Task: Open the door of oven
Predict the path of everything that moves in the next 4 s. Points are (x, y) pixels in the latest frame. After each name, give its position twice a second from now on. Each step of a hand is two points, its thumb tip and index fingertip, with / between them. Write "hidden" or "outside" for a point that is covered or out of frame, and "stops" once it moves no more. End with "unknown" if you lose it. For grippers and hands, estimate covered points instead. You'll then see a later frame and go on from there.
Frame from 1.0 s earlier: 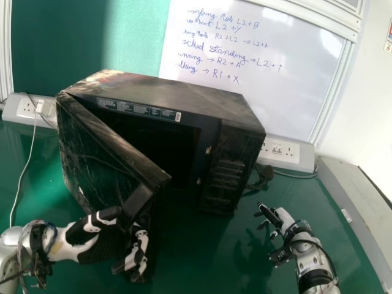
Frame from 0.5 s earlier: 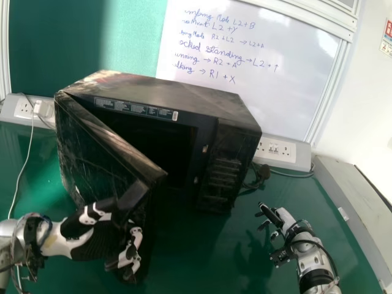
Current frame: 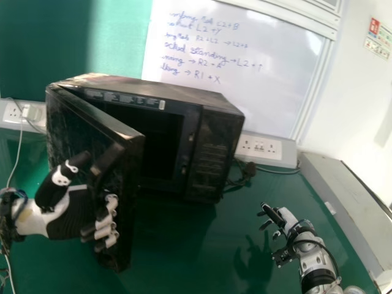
black oven door: (91, 168) (71, 165) (63, 169) (55, 174) (49, 181) (52, 183) (17, 197) (6, 184) hidden
left robot hand: (88, 155)/(82, 232) (71, 149)/(70, 222) (65, 163)/(66, 227) (58, 176)/(61, 232) (42, 193)/(46, 245) (49, 196)/(50, 251) (0, 217)/(2, 263) outside outside
right robot hand: (263, 205)/(257, 214) (266, 204)/(260, 214) (266, 204)/(260, 215) (266, 205)/(260, 215) (266, 205)/(260, 215) (265, 205)/(260, 215) (263, 206)/(260, 216) (251, 210)/(247, 219) (243, 211)/(241, 219)

